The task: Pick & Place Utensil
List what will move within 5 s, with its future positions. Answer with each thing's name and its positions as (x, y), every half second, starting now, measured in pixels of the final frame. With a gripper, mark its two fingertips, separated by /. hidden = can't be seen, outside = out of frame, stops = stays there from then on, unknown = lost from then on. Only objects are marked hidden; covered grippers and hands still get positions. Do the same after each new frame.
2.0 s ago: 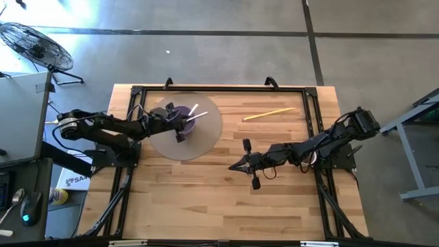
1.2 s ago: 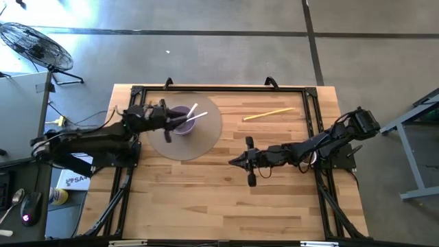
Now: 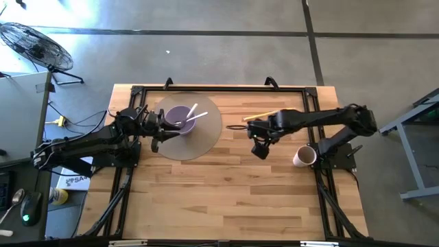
white paper cup: (305, 156) (305, 156) (306, 158) (308, 160) (294, 159) (269, 145) (261, 154) (261, 156) (261, 157) (279, 166) (298, 174)
robot's right gripper: (260, 148)/(267, 136) (281, 155)/(289, 143) (289, 161)/(298, 147) (307, 170)/(315, 155) (295, 170)/(304, 157) (262, 151)/(275, 144) (254, 159)/(268, 157) (253, 160)/(267, 157) (253, 161)/(266, 159) (274, 175)/(287, 169) (295, 180)/(307, 171)

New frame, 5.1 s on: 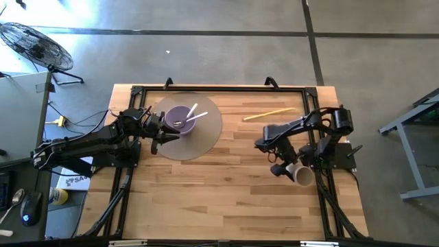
white paper cup: (300, 174) (295, 177) (291, 175) (262, 168) (242, 161) (234, 155) (238, 150) (243, 146) stops
robot's left gripper: (180, 133)/(179, 137) (180, 133)/(179, 137) (180, 133)/(179, 137) (179, 145)/(177, 149) (183, 163)/(181, 168) (193, 163)/(192, 167) (195, 157)/(194, 160) (195, 155)/(194, 157) (195, 156)/(194, 158) (196, 161)/(194, 164) (196, 161)/(194, 164)
robot's right gripper: (296, 181)/(308, 172) (289, 184)/(302, 176) (285, 181)/(298, 174) (254, 174)/(268, 171) (227, 162)/(238, 167) (222, 157)/(233, 164) (229, 154)/(241, 163) (235, 142)/(247, 151) stops

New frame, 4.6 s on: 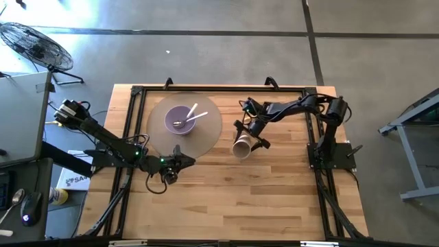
white paper cup: (242, 147) (241, 146) (241, 145) (243, 147) (248, 150) (250, 153) (250, 154) stops
robot's right gripper: (234, 145)/(246, 153) (232, 142)/(244, 152) (231, 142)/(243, 151) (233, 144)/(245, 153) (239, 148)/(253, 157) (241, 154)/(256, 161) stops

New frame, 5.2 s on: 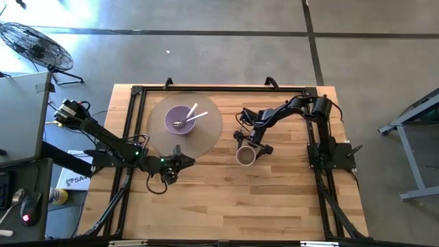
robot's right gripper: (239, 157)/(253, 163) (239, 157)/(253, 163) (239, 157)/(253, 164) (238, 156)/(253, 164) (237, 154)/(253, 162) (237, 151)/(252, 160) (238, 149)/(252, 158) (239, 146)/(253, 156) (245, 139)/(259, 150) (247, 132)/(259, 145) (248, 150)/(262, 150)

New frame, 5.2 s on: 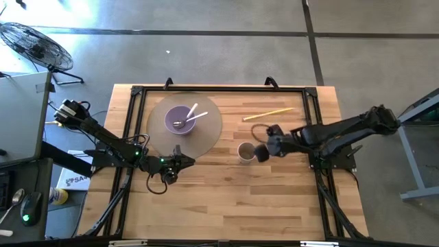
white paper cup: (247, 152) (247, 152) (247, 152) (247, 152) (247, 152) (246, 152) (240, 142) (226, 118) (216, 102) (217, 98) (219, 99)
robot's right gripper: (253, 152)/(266, 147) (259, 155)/(270, 142) (259, 165)/(266, 151) (254, 167)/(260, 151) (247, 166)/(251, 150) (240, 163)/(243, 147) (234, 155)/(238, 142) (216, 115)/(224, 105) (209, 106)/(217, 97) (211, 104)/(216, 94) (211, 105)/(212, 95)

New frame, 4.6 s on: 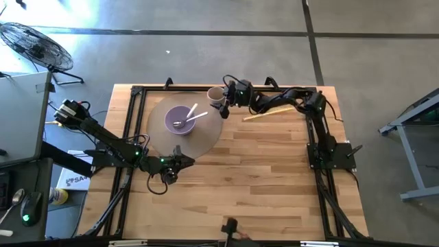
white paper cup: (217, 97) (220, 100) (221, 108) (225, 119) (225, 132) (224, 136) (214, 141) (204, 147) (202, 150) (200, 152) (199, 153)
robot's left gripper: (195, 162)/(194, 164) (195, 161)/(194, 164) (195, 162)/(194, 164) (196, 160)/(194, 163) (195, 155)/(194, 157) (195, 172)/(194, 175) (197, 169)/(197, 174) (192, 185)/(190, 190) (191, 180)/(190, 185) (188, 165)/(188, 177) (188, 151)/(193, 166)
robot's right gripper: (210, 104)/(214, 94) (212, 106)/(214, 96) (216, 119)/(218, 107) (217, 128)/(218, 116) (220, 142)/(221, 129) (218, 144)/(220, 130) (210, 149)/(211, 135) (196, 161)/(196, 147) (194, 164)/(194, 147) (201, 164)/(201, 147) (211, 166)/(210, 149)

